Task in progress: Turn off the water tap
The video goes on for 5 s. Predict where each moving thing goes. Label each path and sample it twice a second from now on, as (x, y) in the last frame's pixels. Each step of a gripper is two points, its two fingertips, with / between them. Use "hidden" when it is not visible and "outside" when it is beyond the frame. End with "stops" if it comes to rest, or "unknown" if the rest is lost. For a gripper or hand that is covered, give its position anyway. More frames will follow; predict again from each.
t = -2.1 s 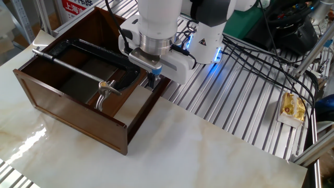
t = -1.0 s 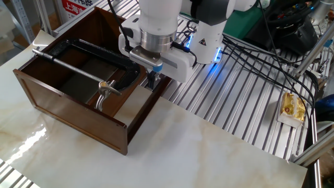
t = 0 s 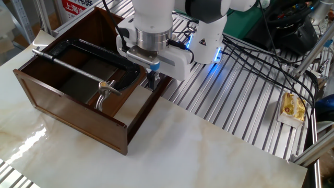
gripper: (153, 88)/(153, 88) (153, 88)/(153, 88) (153, 88)/(153, 88) (153, 88)/(153, 88) (153, 88)/(153, 88) (153, 88)/(153, 88) (151, 89)/(151, 89) (143, 88)/(143, 88) (139, 87)/(139, 87) (139, 90)/(139, 90) (139, 90)/(139, 90)

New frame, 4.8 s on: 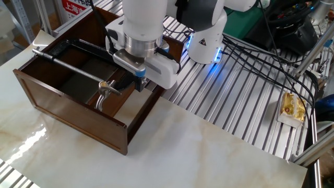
gripper: (139, 90)/(139, 90) (139, 90)/(139, 90) (140, 89)/(140, 89) (133, 92)/(133, 92) (128, 93)/(128, 93) (125, 95)/(125, 95) (123, 97)/(123, 97) (119, 99)/(119, 99) (113, 100)/(113, 100) (108, 102)/(108, 102) (106, 102)/(106, 102)

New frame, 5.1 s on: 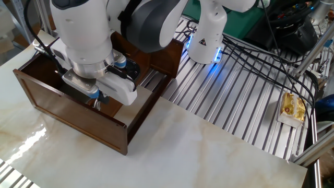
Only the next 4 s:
gripper: (105, 102)/(105, 102) (101, 101)/(101, 101) (98, 101)/(98, 101) (96, 100)/(96, 100) (92, 100)/(92, 100) (91, 102)/(91, 102) (96, 106)/(96, 106) (100, 107)/(100, 107) (119, 106)/(119, 106)

